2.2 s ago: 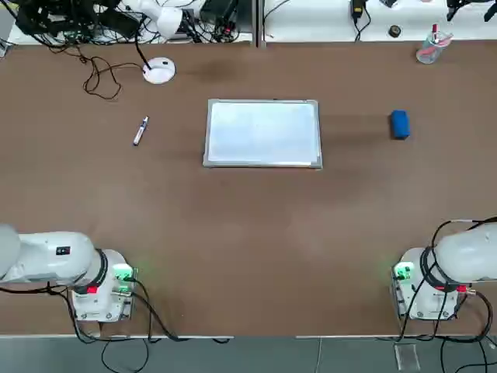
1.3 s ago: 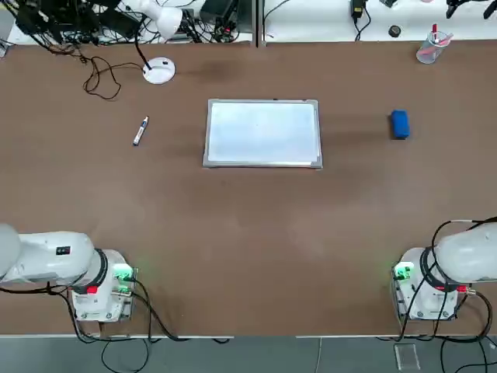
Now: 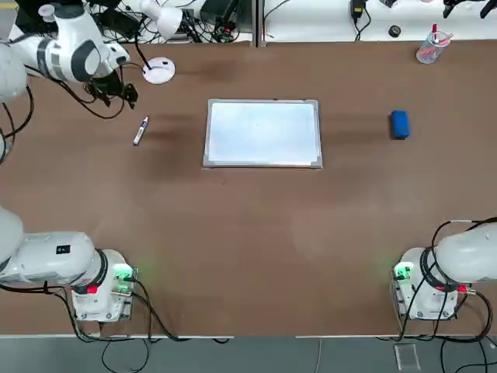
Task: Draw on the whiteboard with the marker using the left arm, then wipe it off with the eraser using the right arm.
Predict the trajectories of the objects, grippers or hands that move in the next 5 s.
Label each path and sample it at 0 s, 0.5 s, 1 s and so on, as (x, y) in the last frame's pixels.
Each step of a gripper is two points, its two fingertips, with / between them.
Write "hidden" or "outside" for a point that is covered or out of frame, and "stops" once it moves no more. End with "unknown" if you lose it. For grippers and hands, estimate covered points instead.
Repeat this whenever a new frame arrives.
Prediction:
white marker pen: (141, 131) (141, 131) (141, 131) (141, 131) (141, 131) (141, 131) (141, 131) (142, 131) (144, 127) (162, 120) (190, 113)
left gripper: (107, 106)/(133, 108) (113, 115)/(136, 116) (119, 124)/(140, 124) (125, 132)/(143, 131) (129, 133)/(144, 132) (133, 135)/(144, 133) (137, 136)/(144, 134) (139, 135)/(144, 134) (141, 131)/(147, 130) (159, 125)/(165, 123) (187, 117)/(193, 114)

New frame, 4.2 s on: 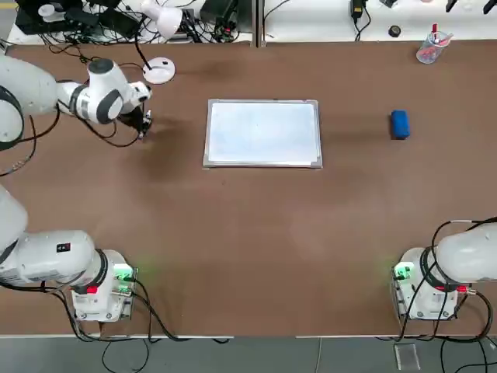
white marker pen: (145, 124) (173, 117) (201, 111) (232, 105) (262, 105) (277, 111) (283, 116) (286, 121) (287, 123) (283, 122) (282, 122)
left gripper: (142, 129)/(148, 128) (170, 122)/(176, 119) (198, 114)/(204, 110) (231, 108)/(236, 103) (263, 108)/(267, 102) (279, 113)/(281, 107) (284, 117)/(287, 111) (288, 122)/(290, 115) (288, 123)/(291, 117) (285, 122)/(287, 116) (283, 122)/(286, 116)

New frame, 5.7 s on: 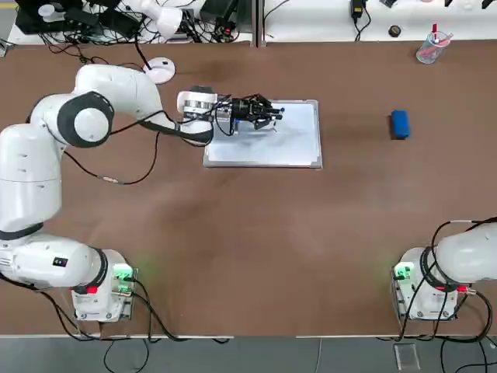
white marker pen: (278, 118) (276, 121) (274, 120) (270, 115) (266, 111) (246, 107) (215, 106) (185, 110) (160, 108) (141, 105) (128, 107)
left gripper: (280, 118)/(282, 112) (278, 121)/(280, 115) (275, 120)/(277, 113) (271, 116)/(274, 110) (267, 112)/(270, 106) (245, 109)/(250, 103) (213, 108)/(219, 104) (182, 108)/(188, 106) (157, 106)/(163, 105) (138, 105)/(145, 104) (125, 109)/(131, 107)
right gripper: (447, 6)/(483, 9) (445, 6)/(482, 9) (445, 7)/(482, 9) (445, 7)/(482, 9) (444, 8)/(482, 9) (444, 12)/(480, 13) (441, 22)/(475, 21) (434, 35)/(464, 33) (421, 54)/(446, 52) (406, 77)/(428, 76) (396, 102)/(418, 99)

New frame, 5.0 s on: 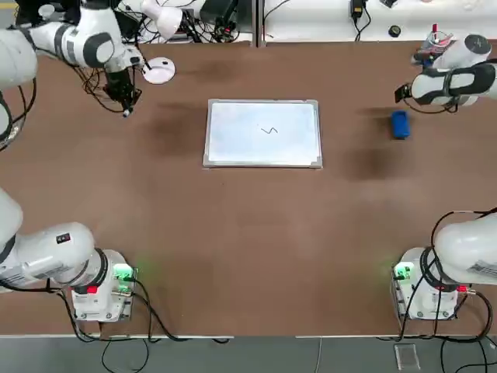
white marker pen: (128, 107) (133, 119) (138, 127) (140, 130) (133, 126) (121, 116) (127, 120) stops
left gripper: (125, 109)/(131, 107) (130, 122)/(136, 121) (135, 130)/(141, 129) (137, 135)/(145, 134) (128, 132)/(144, 133) (116, 117)/(142, 120) (118, 117)/(143, 120) (117, 110)/(142, 113) (105, 83)/(133, 86) (94, 70)/(124, 70) (81, 58)/(112, 56)
right gripper: (396, 102)/(418, 99) (395, 109)/(416, 107) (394, 114)/(414, 111) (393, 118)/(413, 115) (392, 118)/(412, 116) stops

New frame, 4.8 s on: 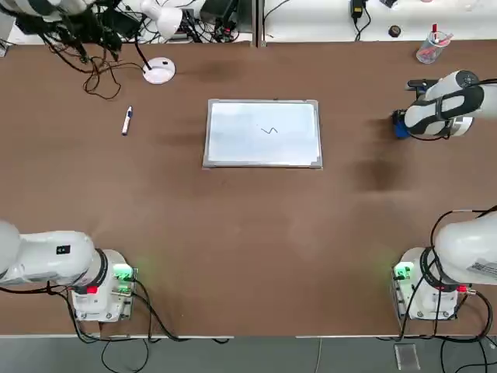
blue eraser: (401, 124) (402, 124) (383, 112) (364, 99) (331, 103) (304, 113) (292, 126) (287, 134) (274, 134) (265, 132) (255, 130)
left gripper: (85, 62)/(116, 60) (74, 51)/(106, 51) (70, 50)/(104, 50) stops
right gripper: (393, 121)/(409, 119) (394, 121)/(410, 119) (375, 106)/(391, 106) (356, 92)/(373, 92) (323, 96)/(340, 98) (297, 105)/(313, 108) (285, 119)/(301, 122) (280, 127)/(296, 131) (267, 127)/(283, 131) (258, 125)/(273, 130) (249, 123)/(264, 129)

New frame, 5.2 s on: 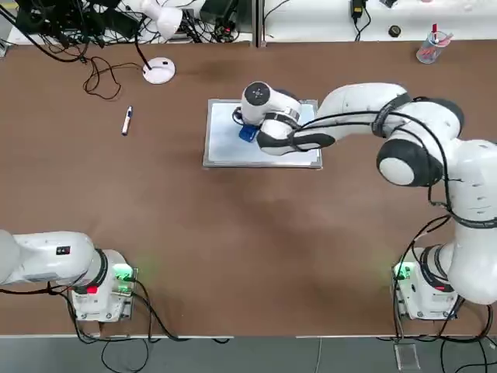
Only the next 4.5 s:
blue eraser: (252, 129) (249, 129) (258, 120) (282, 105) (314, 96) (346, 89) (378, 85) (411, 86) (426, 89) (424, 97)
right gripper: (245, 122)/(260, 128) (243, 122)/(258, 128) (252, 113)/(267, 119) (275, 98)/(290, 103) (307, 89)/(323, 92) (338, 83)/(355, 83) (369, 81)/(386, 79) (401, 83)/(417, 78) (416, 86)/(432, 81) (415, 94)/(431, 90)

